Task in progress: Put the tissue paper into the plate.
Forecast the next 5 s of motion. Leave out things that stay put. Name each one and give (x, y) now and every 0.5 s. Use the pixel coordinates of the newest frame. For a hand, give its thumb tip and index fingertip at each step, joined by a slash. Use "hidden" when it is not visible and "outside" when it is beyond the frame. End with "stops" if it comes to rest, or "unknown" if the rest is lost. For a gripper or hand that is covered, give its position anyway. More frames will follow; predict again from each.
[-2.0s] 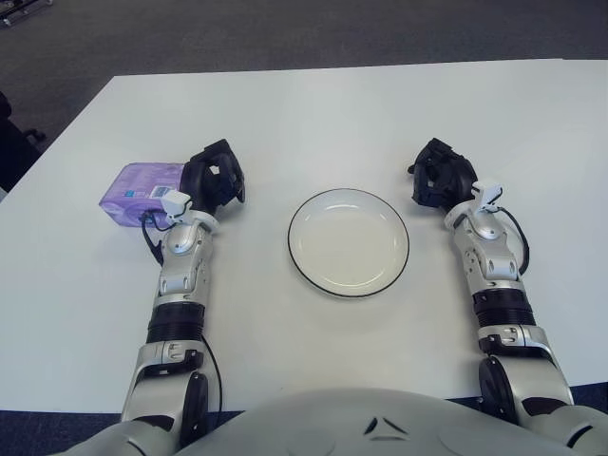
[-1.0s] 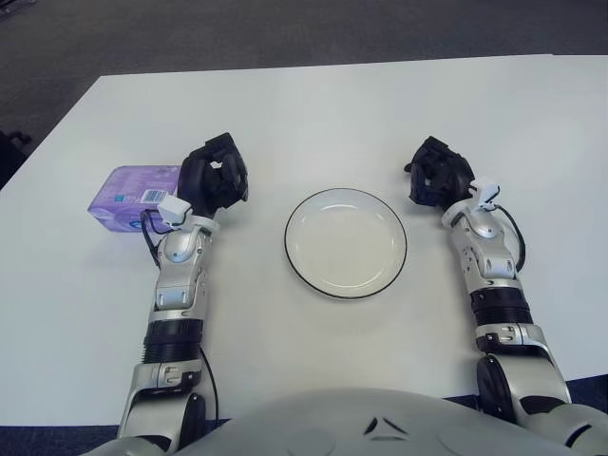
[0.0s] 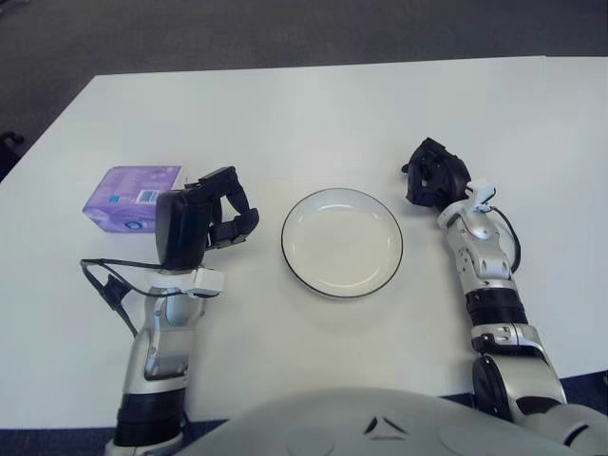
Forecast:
purple tissue pack: (143, 198) (143, 198) (143, 198) (143, 198) (143, 198) (143, 198) (143, 196) (145, 192) (149, 189) (152, 187) (154, 185)
left robot hand: (256, 211)/(247, 211) (235, 217)/(219, 210) (213, 215)/(194, 191) (200, 213)/(176, 162) (191, 213)/(163, 135) (180, 213)/(162, 123) (173, 212)/(176, 135) (175, 213)/(183, 143) (179, 213)/(187, 141) (182, 213)/(192, 142) (184, 211)/(196, 148)

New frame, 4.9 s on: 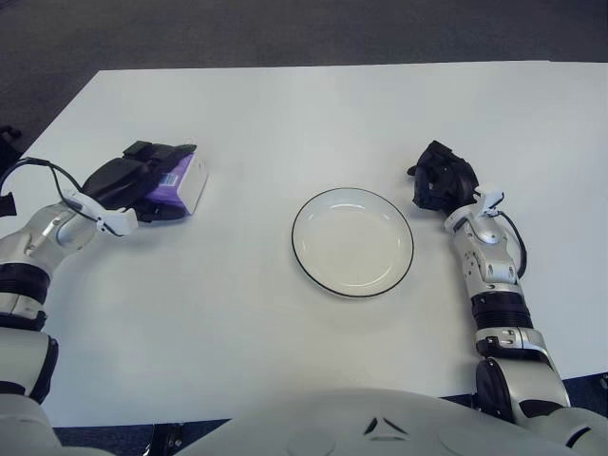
purple tissue pack: (154, 185) (155, 182) (155, 182) (177, 177) (203, 162) (238, 138) (281, 123) (315, 140) (347, 166) (358, 186) (355, 202)
left robot hand: (184, 212)/(197, 146) (183, 209)/(196, 155) (181, 208)/(195, 155) (205, 203)/(214, 151) (230, 192)/(236, 138) (264, 175)/(270, 113) (304, 164)/(317, 95) (331, 182)/(357, 116) (353, 207)/(396, 146) (358, 226)/(410, 170) (351, 241)/(408, 188)

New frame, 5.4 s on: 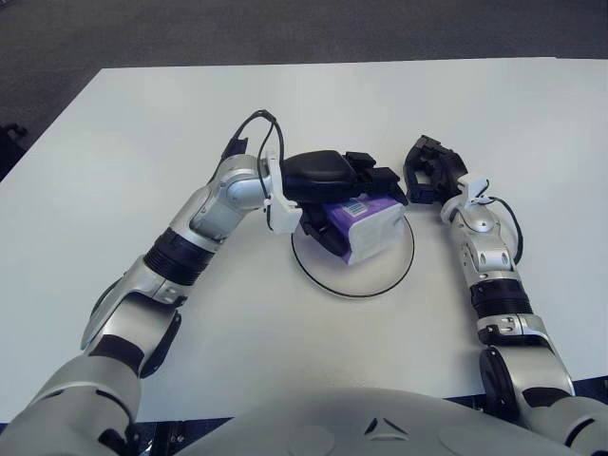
purple tissue pack: (352, 216) (355, 225) (357, 235) stops
left robot hand: (346, 253)/(407, 203) (350, 251)/(418, 197) (353, 250)/(428, 191) (350, 245)/(436, 183) (317, 218)/(381, 140) (282, 176)/(321, 108) (246, 143)/(269, 94) (220, 134)/(238, 105) (210, 137)/(231, 123) (201, 140)/(224, 141) (201, 143)/(225, 151)
right robot hand: (411, 172)/(408, 185) (397, 164)/(393, 163) (383, 157)/(379, 142) (407, 150)/(395, 139) (411, 162)/(397, 160) (412, 165)/(400, 166) (413, 166)/(402, 166) stops

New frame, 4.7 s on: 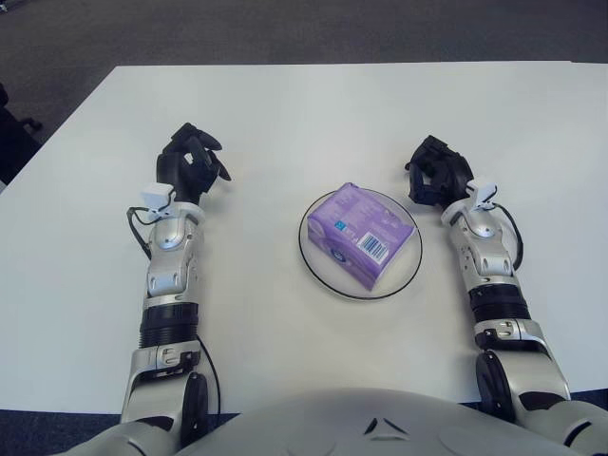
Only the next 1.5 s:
left robot hand: (197, 142)/(221, 148) (204, 145)/(227, 153) (212, 148)/(236, 157) (219, 150)/(243, 160)

